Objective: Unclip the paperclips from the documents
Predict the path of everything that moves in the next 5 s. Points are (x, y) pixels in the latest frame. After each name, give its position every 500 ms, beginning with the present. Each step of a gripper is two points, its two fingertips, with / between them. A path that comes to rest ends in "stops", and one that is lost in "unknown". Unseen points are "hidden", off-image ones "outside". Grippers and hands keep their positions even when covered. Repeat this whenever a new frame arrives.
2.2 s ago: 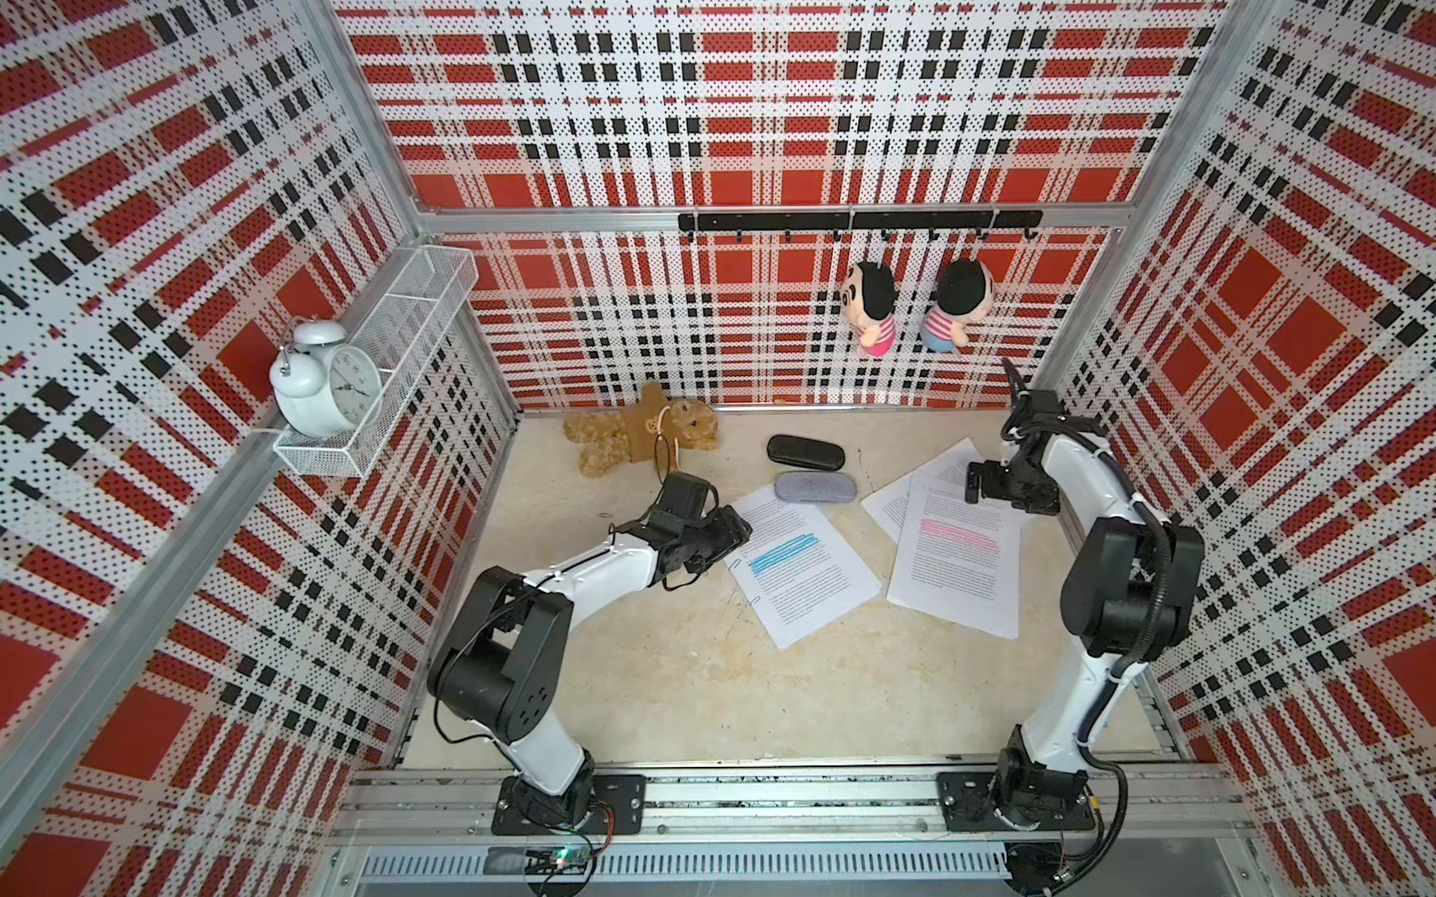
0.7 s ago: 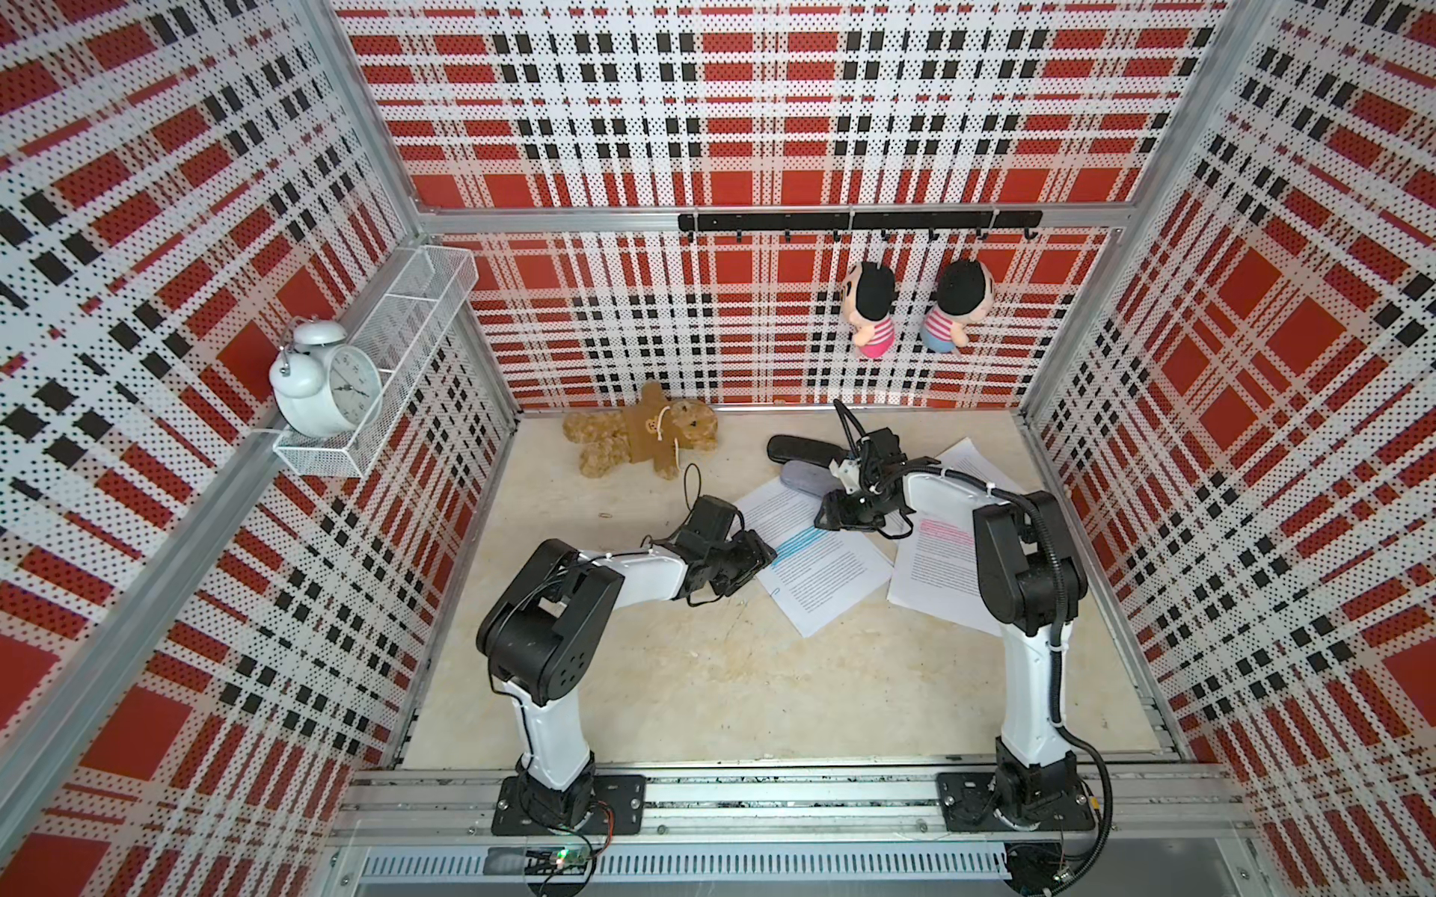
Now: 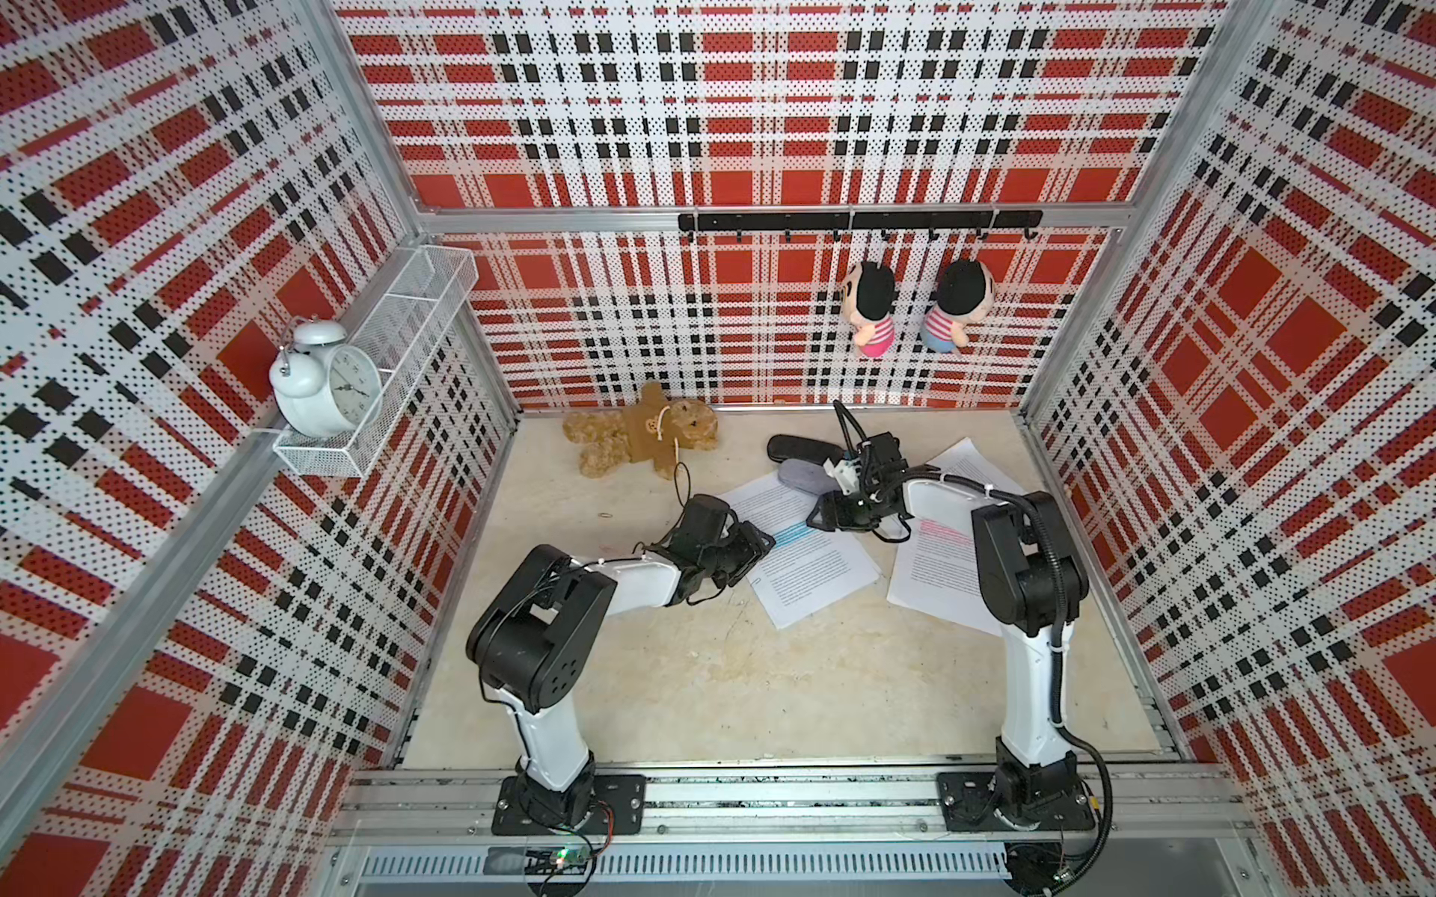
document with blue highlight: (797, 549) (797, 549) (797, 549) (805, 552) (799, 552) (790, 550) (791, 549) (789, 544) (788, 540) (777, 509) (759, 456)
robot's left gripper: (756, 561)/(775, 542) (726, 560)/(753, 543) (731, 551)/(759, 536) (746, 553)/(766, 533) (755, 546)/(771, 526) (717, 557)/(745, 541) (734, 584)/(763, 568) (761, 572)/(782, 553) (751, 568)/(763, 558) (756, 562)/(757, 562) (755, 484)/(756, 484)
robot's right gripper: (808, 526)/(830, 527) (817, 501)/(852, 501) (814, 515)/(845, 513) (811, 521)/(841, 517) (810, 529)/(840, 524) (816, 556)/(850, 552) (813, 536)/(849, 532) (801, 542)/(833, 534) (801, 542)/(833, 534) (807, 551)/(836, 547) (801, 538)/(828, 540)

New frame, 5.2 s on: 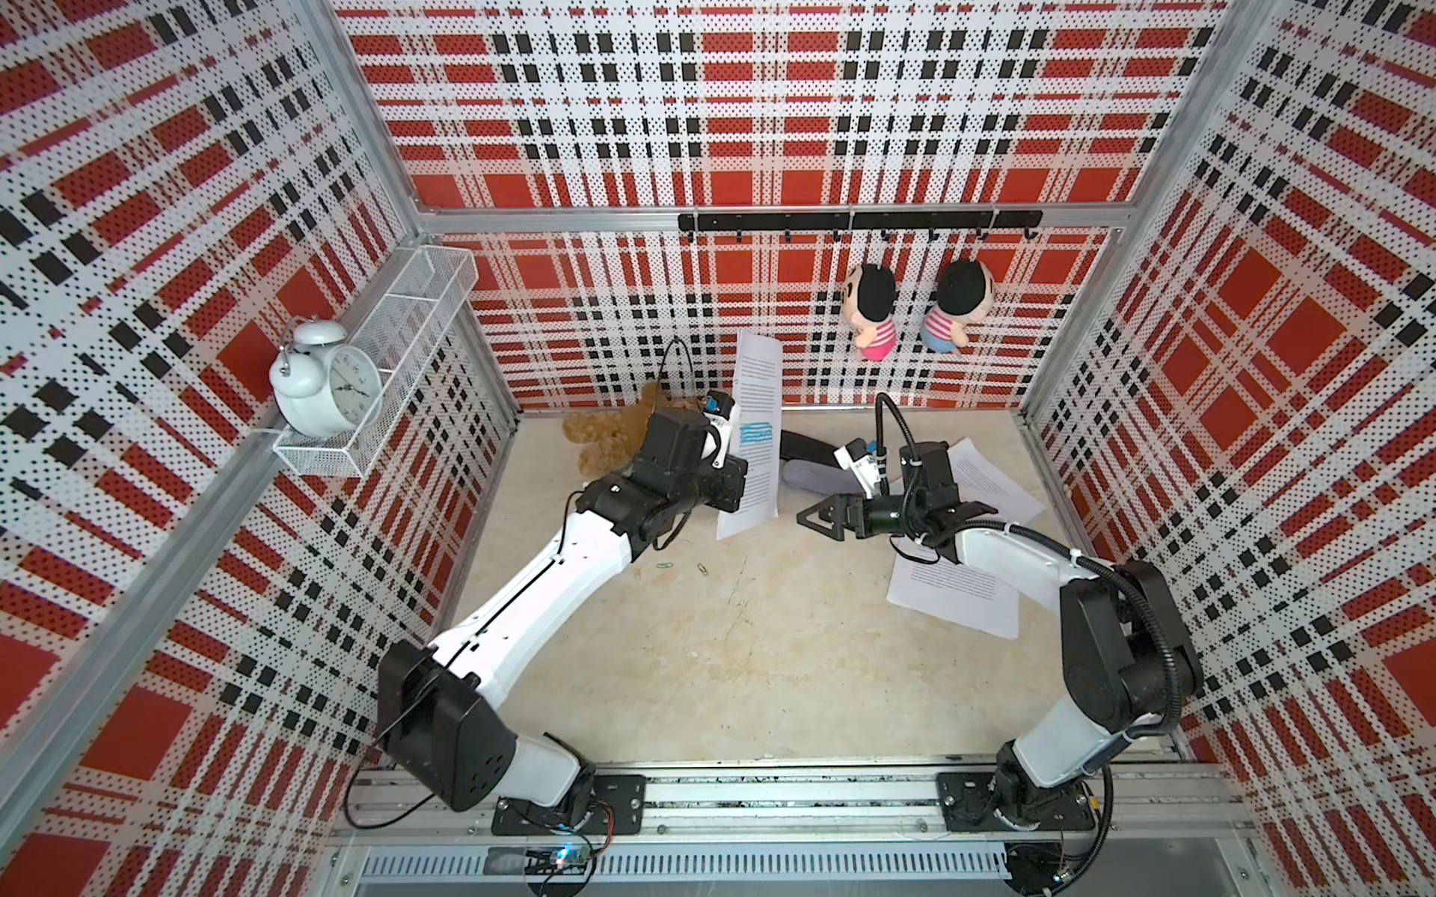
document with blue highlight: (752, 435) (755, 421) (767, 416) (774, 413) (773, 410) (770, 414) (770, 409) (770, 422) (770, 426) (770, 428) (773, 450)
robot's left gripper: (742, 468)/(743, 468) (723, 459)/(724, 460) (721, 454)/(722, 455) (712, 447)/(713, 448) (717, 448)/(718, 449) (718, 456)/(719, 457) (711, 447)/(723, 455) (709, 397)/(720, 404) (703, 385)/(707, 387) (700, 389)/(701, 389) (699, 407)/(700, 407)
robot's right gripper: (799, 519)/(820, 516) (801, 475)/(813, 449) (796, 447)/(804, 414) (803, 434)/(807, 399) (807, 409)/(808, 388) (810, 399)/(810, 394) (813, 392)/(813, 391) (813, 406)/(813, 404) (813, 414)/(813, 413) (813, 414)/(813, 413) (819, 427)/(819, 426)

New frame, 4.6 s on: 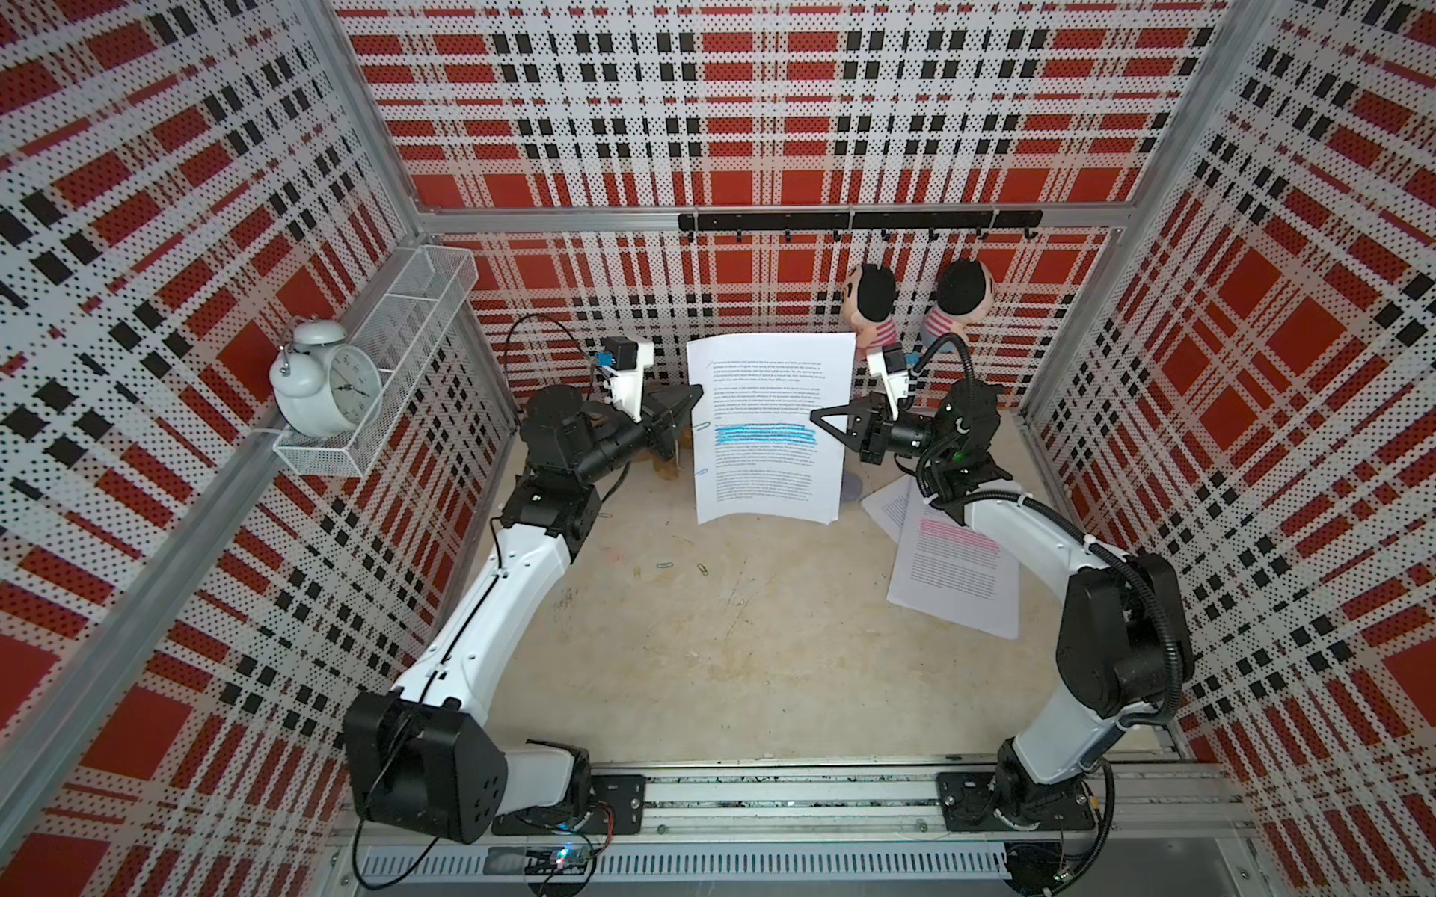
document with blue highlight: (770, 428) (774, 455) (776, 464) (776, 464) (776, 469) (834, 455) (861, 444) (826, 473) (816, 500) (809, 498) (789, 498)
robot's left gripper: (698, 389)/(698, 389) (701, 414)/(701, 415) (699, 426)/(699, 427) (696, 428)/(697, 428) (693, 434)/(693, 434) (636, 409)/(637, 409) (658, 422)/(658, 422) (698, 530)/(699, 530) (689, 582)/(689, 582) (632, 580)/(648, 569) (634, 509)/(661, 490)
robot's right gripper: (813, 414)/(813, 413) (821, 433)/(821, 432) (823, 438)/(823, 437) (823, 437)/(822, 436) (822, 443)/(822, 442) (876, 417)/(876, 417) (864, 428)/(865, 428) (828, 455)/(830, 455) (819, 477)/(821, 477) (811, 474)/(813, 474) (785, 468)/(786, 467)

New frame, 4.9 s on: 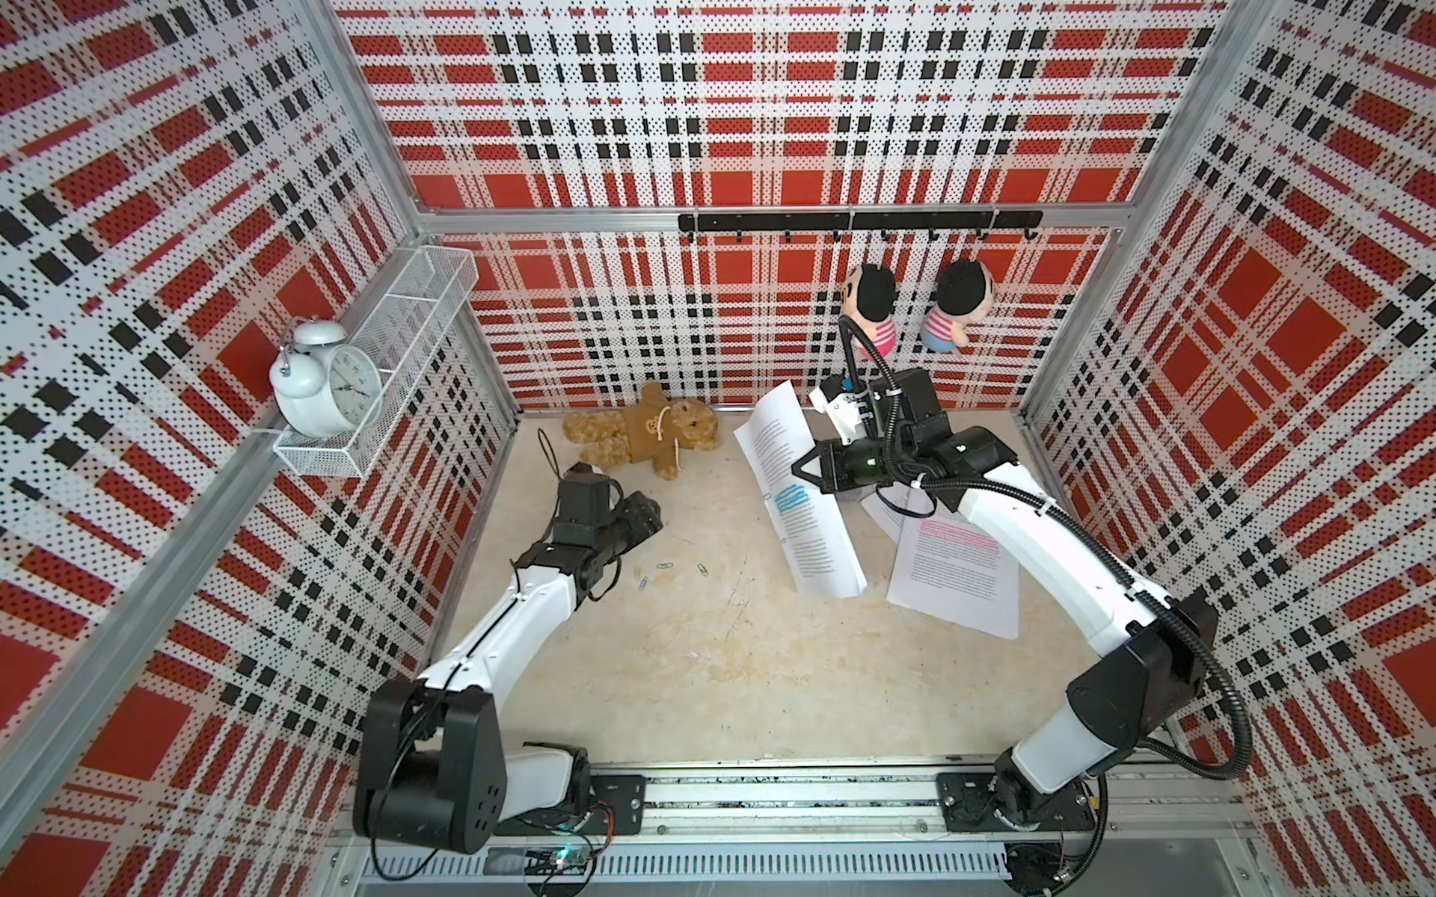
document with blue highlight: (799, 493) (750, 516) (719, 521) (716, 500) (716, 494) (715, 487) (714, 478) (724, 482) (738, 492) (744, 505) (779, 489)
robot's left gripper: (629, 528)/(659, 507) (649, 499)/(667, 483) (659, 500)/(665, 491) (662, 508)/(664, 498) (674, 493)/(671, 489) (663, 487)/(647, 479) (661, 483)/(653, 479) (659, 485)/(656, 483) (657, 491)/(656, 491) (661, 506)/(660, 505) (664, 516)/(664, 515)
robot's right gripper: (792, 470)/(793, 470) (729, 485)/(731, 484) (709, 491)/(710, 491) (703, 467)/(704, 466) (707, 459)/(708, 459) (712, 454)/(713, 454) (722, 438)/(721, 438) (751, 439)/(751, 440) (769, 442)/(769, 443) (782, 461)/(783, 461) (792, 467)/(792, 467)

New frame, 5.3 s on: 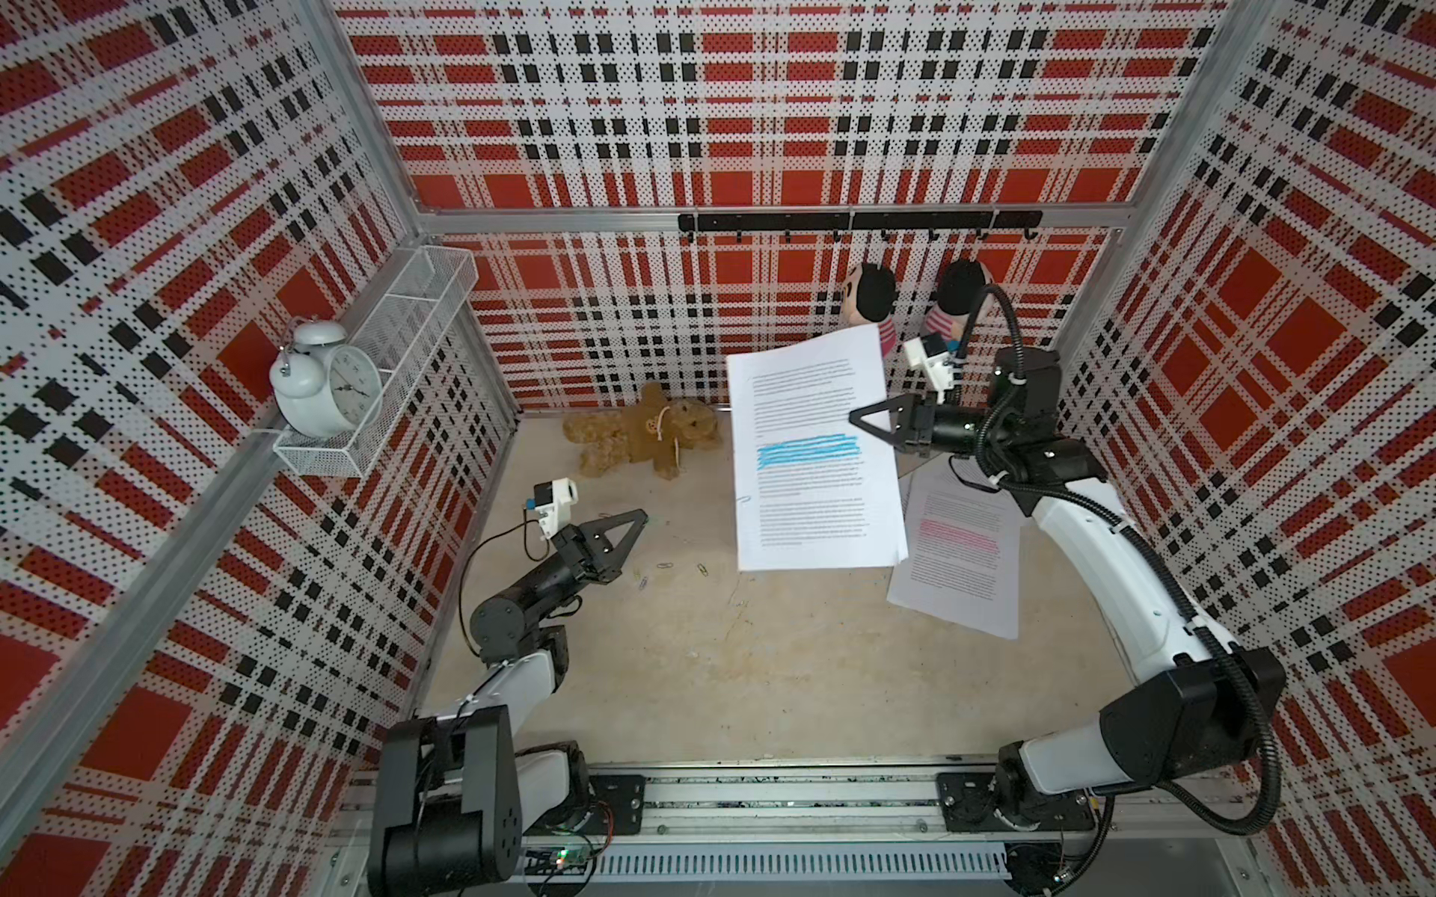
document with blue highlight: (814, 451) (830, 440) (790, 478) (756, 505) (745, 509) (695, 498) (680, 495) (681, 487) (681, 459) (703, 449) (708, 462)
robot's left gripper: (645, 515)/(645, 515) (646, 518)/(646, 517) (621, 549)/(621, 549) (589, 605)/(598, 595) (573, 581)/(600, 554) (621, 518)/(634, 504) (633, 509)/(634, 503) (641, 516)/(637, 513) stops
robot's right gripper: (846, 420)/(846, 421) (851, 408)/(851, 409) (795, 450)/(796, 450) (762, 476)/(763, 476) (745, 488)/(746, 488) (692, 467)/(692, 467) (680, 464)/(680, 464) (678, 450)/(678, 450) (705, 424)/(705, 424) (735, 404)/(735, 404) (755, 424)/(755, 424)

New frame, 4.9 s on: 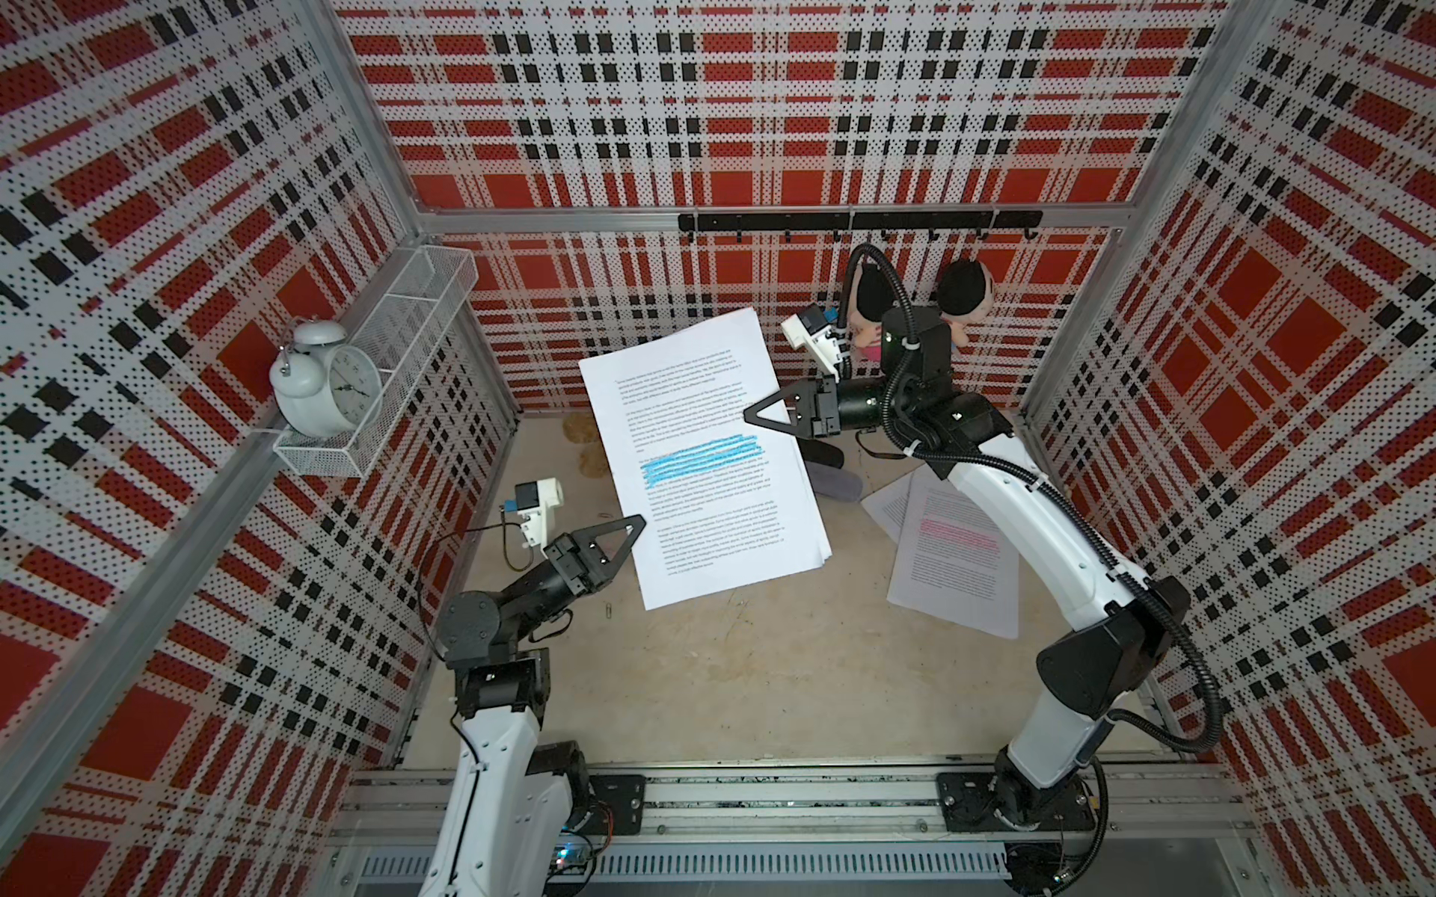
document with blue highlight: (705, 457) (720, 478) (703, 466) (659, 500) (645, 489) (674, 454) (705, 449) (713, 436) (703, 444) (688, 459) (693, 437)
robot's left gripper: (640, 520)/(640, 519) (642, 522)/(642, 522) (641, 517)/(641, 517) (624, 496)/(624, 496) (620, 464)/(621, 464) (650, 425)/(650, 424) (680, 414)/(680, 414) (683, 412)/(683, 412) (674, 418)/(674, 418) (660, 427)/(660, 426) (673, 393)/(673, 392)
robot's right gripper: (747, 415)/(748, 415) (776, 445)/(776, 445) (779, 451)/(779, 452) (760, 447)/(756, 450) (766, 493)/(776, 518) (759, 507)/(754, 556) (748, 458)/(723, 498) (755, 427)/(716, 457) (757, 431)/(720, 463) (772, 412)/(730, 444) (751, 455)/(717, 492)

